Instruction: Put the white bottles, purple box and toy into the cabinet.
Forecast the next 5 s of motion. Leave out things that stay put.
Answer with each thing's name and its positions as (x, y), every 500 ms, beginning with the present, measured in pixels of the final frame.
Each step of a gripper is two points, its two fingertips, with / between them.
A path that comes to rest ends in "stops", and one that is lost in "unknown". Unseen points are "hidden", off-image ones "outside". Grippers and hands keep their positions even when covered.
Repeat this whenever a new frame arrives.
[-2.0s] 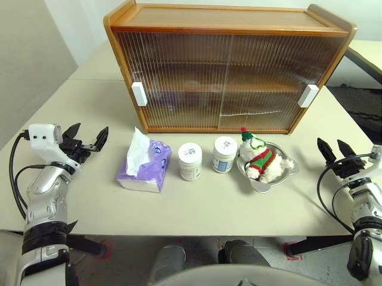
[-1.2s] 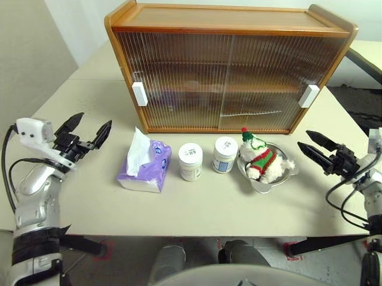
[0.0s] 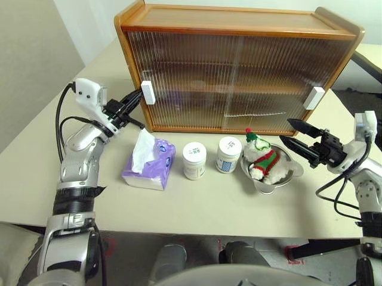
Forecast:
ribbed glass sliding door: (186, 82) (214, 82) (242, 83) (260, 83) (256, 83) (263, 85) stops
ribbed glass sliding door with white streak: (278, 84) (276, 84) (273, 84) (267, 83) (263, 82) (270, 84) stops
purple tissue pack: (149, 164) (149, 164) (148, 165) (146, 166) (143, 168) (147, 166) (147, 166) (147, 159) (146, 137) (156, 98) (174, 66)
left gripper: (141, 89)/(143, 91) (169, 92)/(171, 94) (196, 92)/(197, 95) (207, 90)/(210, 94) (182, 77)/(189, 85) (97, 122)/(118, 125) (122, 153)/(131, 150) (138, 156)/(141, 162) (137, 136)/(141, 142) (144, 99)/(148, 105) (163, 64)/(167, 70)
right gripper: (279, 136)/(287, 119) (279, 133)/(287, 117) (285, 138)/(292, 120) (291, 149)/(294, 129) (289, 149)/(291, 128) (279, 144)/(281, 124) (277, 143)/(280, 123) (273, 143)/(277, 123) (270, 142)/(274, 122) (270, 141)/(274, 121) (268, 140)/(272, 119)

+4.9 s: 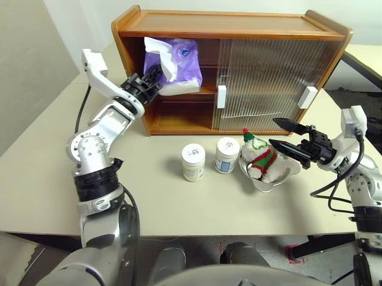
purple tissue pack: (173, 67) (180, 65) (183, 66) (183, 67) (185, 68) (184, 66) (180, 66) (176, 66) (173, 66) stops
white bottle: (193, 162) (195, 162) (195, 162) (196, 162) (197, 161) (197, 161) (196, 162) (195, 163) (193, 163) (190, 159) (188, 154)
left gripper: (161, 64)/(165, 70) (168, 64)/(173, 70) (173, 57)/(177, 68) (175, 56)/(179, 70) (171, 93)/(183, 90) (177, 81)/(182, 81) (176, 102)/(181, 110) (174, 131)/(181, 148) (171, 160)/(180, 186) (176, 159)/(186, 181) (178, 156)/(191, 174)
right gripper: (269, 139)/(272, 119) (268, 140)/(271, 119) (267, 140)/(270, 119) (265, 140)/(269, 119) (264, 141)/(268, 120) (263, 143)/(267, 122) (261, 145)/(264, 124) (260, 147)/(262, 125) stops

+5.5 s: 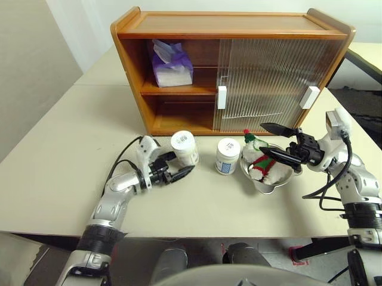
white bottle: (185, 149) (175, 118) (177, 111) (180, 110) (184, 109) (186, 109) (186, 110) (187, 109) stops
left gripper: (181, 153)/(195, 166) (170, 124)/(187, 132) (170, 118)/(187, 124) (171, 117)/(190, 122) (174, 116)/(194, 121) (166, 117)/(190, 122) (167, 116)/(177, 119) (169, 113)/(173, 115) (170, 112)/(173, 113) (174, 110)/(177, 112) (178, 109)/(181, 111)
right gripper: (259, 148)/(260, 125) (258, 148)/(258, 125) (257, 148)/(258, 125) (257, 148)/(258, 125) (257, 148)/(258, 125) (255, 149)/(256, 125) (254, 149)/(255, 125) (254, 149)/(254, 125) (253, 149)/(254, 125) stops

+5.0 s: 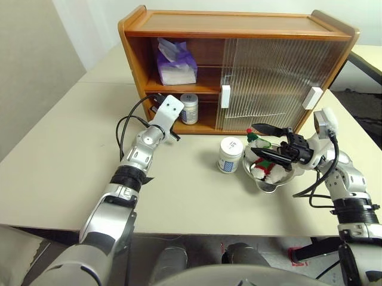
ribbed glass sliding door: (269, 86) (266, 86) (264, 85) (261, 85) (262, 85) (263, 85) (262, 85) (260, 85) (256, 84) (262, 84) (264, 85)
ribbed glass sliding door with white streak: (275, 85) (273, 85) (270, 85) (268, 85) (269, 85) (269, 85) (269, 85) (267, 84) (262, 84) (269, 84) (270, 85)
purple tissue pack: (177, 65) (175, 65) (171, 66) (168, 66) (169, 66) (170, 66) (170, 66) (168, 67) (164, 68) (169, 67) (173, 65)
white bottle: (189, 108) (194, 108) (200, 108) (204, 108) (205, 108) (206, 108) (207, 108) (204, 108) (201, 109) (205, 108) (208, 107)
white bottle: (230, 155) (228, 155) (227, 155) (225, 155) (225, 155) (225, 155) (225, 155) (225, 155) (215, 152) (181, 122) (174, 111)
left gripper: (178, 109)/(181, 111) (183, 108)/(186, 110) (189, 108)/(192, 110) (194, 107)/(197, 109) (198, 123)/(204, 131) (202, 139)/(210, 154) (209, 153)/(219, 174) (221, 153)/(233, 175) (214, 150)/(226, 166) (176, 124)/(194, 132) (167, 115)/(185, 119)

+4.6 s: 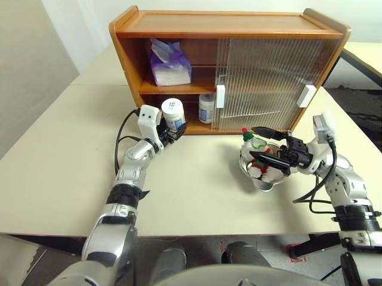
ribbed glass sliding door: (264, 85) (264, 85) (264, 85) (264, 85) (264, 85) (264, 85) (264, 85) (266, 85) (265, 85) (256, 84) (246, 84)
white bottle: (174, 115) (174, 110) (177, 109) (182, 110) (181, 109) (179, 108) (180, 108) (181, 108) (180, 108) (177, 109) (174, 109)
left gripper: (168, 117)/(187, 123) (167, 114)/(185, 118) (169, 113)/(187, 118) (173, 114)/(192, 119) (172, 113)/(190, 117) (167, 110)/(192, 114) (159, 120)/(185, 124) (204, 122)/(215, 135) (227, 106)/(229, 108) (220, 102)/(223, 104) (214, 97)/(216, 100)

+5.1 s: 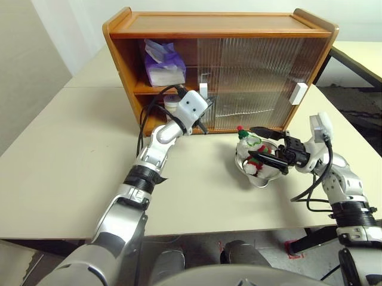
ribbed glass sliding door: (244, 84) (220, 84) (196, 84) (179, 84) (185, 83) (181, 84) (178, 84) (178, 85) (177, 85) (180, 85) (183, 85)
ribbed glass sliding door with white streak: (262, 83) (263, 83) (265, 83) (268, 84) (275, 84) (273, 83) (267, 83) (245, 84) (223, 84) (218, 85) (221, 85)
purple tissue pack: (165, 67) (166, 66) (168, 66) (170, 65) (175, 64) (172, 64) (169, 65) (169, 66) (168, 66) (172, 65) (175, 65)
white bottle: (202, 108) (202, 108) (203, 108) (205, 108) (210, 108) (208, 107) (206, 107) (205, 108) (205, 108) (208, 108) (211, 108)
white bottle: (173, 110) (174, 109) (175, 109) (177, 108) (182, 108) (179, 108) (177, 108) (177, 108) (176, 109) (179, 109) (182, 108)
left gripper: (213, 97)/(215, 99) (189, 97)/(192, 100) (167, 99)/(170, 101) (151, 104)/(157, 109) (150, 125)/(170, 143) (136, 143)/(154, 160) (142, 147)/(157, 167) (159, 140)/(173, 163) (176, 133)/(190, 159) (179, 133)/(193, 159) (178, 133)/(193, 159)
right gripper: (248, 151)/(249, 129) (246, 151)/(248, 128) (245, 151)/(246, 128) (248, 149)/(249, 126) (271, 132)/(273, 117) (318, 100)/(319, 97) (309, 98)/(310, 95) (285, 100)/(287, 97) (262, 102)/(264, 99) (242, 105)/(244, 102) (249, 105)/(251, 102)

